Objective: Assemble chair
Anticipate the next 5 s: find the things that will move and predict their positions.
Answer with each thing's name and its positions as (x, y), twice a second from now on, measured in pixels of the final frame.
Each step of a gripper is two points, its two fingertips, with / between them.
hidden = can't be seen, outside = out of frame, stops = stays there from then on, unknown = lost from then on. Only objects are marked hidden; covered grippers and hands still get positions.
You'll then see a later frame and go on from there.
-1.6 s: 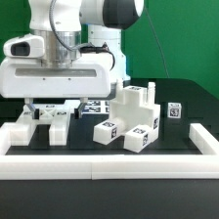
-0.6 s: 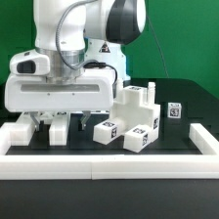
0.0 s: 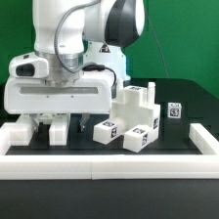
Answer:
white chair backrest: (46, 120) (46, 116) (46, 113) (48, 105) (53, 91) (58, 78) (74, 72) (102, 69) (120, 66) (130, 68) (132, 72)
gripper: (42, 132)/(75, 132) (51, 132)/(66, 132) (51, 132)/(66, 131) (54, 110)/(69, 110) (68, 85)/(84, 84) (62, 89)/(78, 88) (74, 79)/(88, 80) (94, 75)/(106, 77) (123, 70)/(136, 71) (126, 73)/(139, 74) (133, 79)/(148, 80)

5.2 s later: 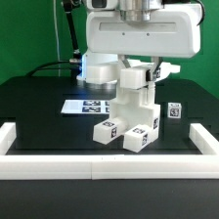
white chair backrest: (133, 73) (139, 74) (139, 74) (140, 74) (141, 74) stops
gripper: (133, 79)/(148, 80) (139, 80)/(154, 82) (140, 81)/(155, 82) (140, 81)/(155, 82) (142, 80)/(157, 81) (144, 80)/(158, 82) (143, 80)/(158, 81) (142, 80)/(157, 81) (142, 80)/(157, 81) (142, 80)/(157, 80) (144, 80)/(159, 81)

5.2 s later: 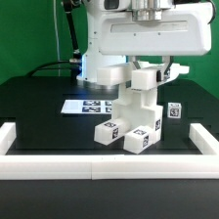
white chair backrest: (142, 75) (142, 75) (141, 75) (141, 75) (141, 75) (141, 79) (141, 84) (140, 90) (138, 95) (136, 96) (135, 96)
white chair seat with legs: (131, 119) (131, 120) (131, 120) (131, 120) (131, 120) (131, 119) (131, 119) (130, 118) (128, 119) (126, 120) (125, 120)
gripper: (144, 80)/(159, 81) (143, 81)/(158, 81) (143, 81)/(158, 81) (143, 81)/(158, 81) (143, 81)/(158, 81) (143, 81)/(158, 82) (143, 84)/(157, 85) (140, 97)/(154, 99) (138, 104)/(152, 106) (136, 105)/(151, 107) (135, 105)/(150, 107)

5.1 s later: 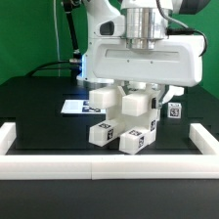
white chair backrest: (135, 95) (135, 95) (135, 95) (135, 95) (135, 95) (135, 95) (135, 95) (135, 95) (135, 96) (132, 97) (126, 100)
white chair seat with legs: (125, 120) (125, 120) (125, 120) (125, 120) (125, 120) (125, 120) (125, 120) (125, 120) (125, 120) (123, 122) (116, 126)
gripper: (132, 105)/(153, 108) (127, 104)/(159, 108) (138, 77)/(171, 78) (150, 66)/(182, 64) (153, 68)/(185, 68) (170, 74)/(199, 74) (170, 77)/(199, 76) (176, 83)/(204, 83) (172, 89)/(200, 90) (164, 93)/(192, 95) (158, 92)/(188, 94)

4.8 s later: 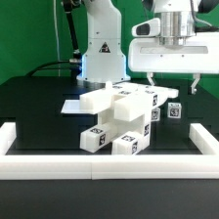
white chair backrest: (128, 99) (123, 101) (120, 103) (117, 104) stops
white chair seat with legs: (118, 125) (114, 127) (111, 129) (108, 130) stops
gripper: (161, 92)/(190, 94) (153, 94)/(183, 96) (148, 95)/(179, 96) (147, 97)/(177, 99) (157, 96)/(188, 97) (162, 96)/(191, 96) (165, 95)/(193, 96) (166, 97)/(194, 97) (167, 102)/(194, 102) (165, 107)/(191, 108) (164, 111)/(189, 112)

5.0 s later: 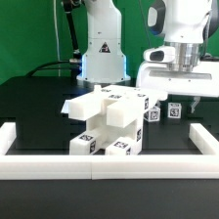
white cube nut: (175, 111) (175, 110) (178, 99) (178, 84) (175, 71) (158, 57) (157, 58) (155, 59) (150, 64) (140, 70) (132, 74)
gripper: (164, 111)/(189, 112) (171, 112)/(182, 113) (172, 103)/(184, 104) (176, 73)/(188, 73) (170, 74)/(182, 73) (152, 60)/(164, 60) (151, 61)/(163, 60) (149, 63)/(161, 62) (143, 68)/(155, 67) (131, 75)/(144, 74) (126, 77)/(139, 76)

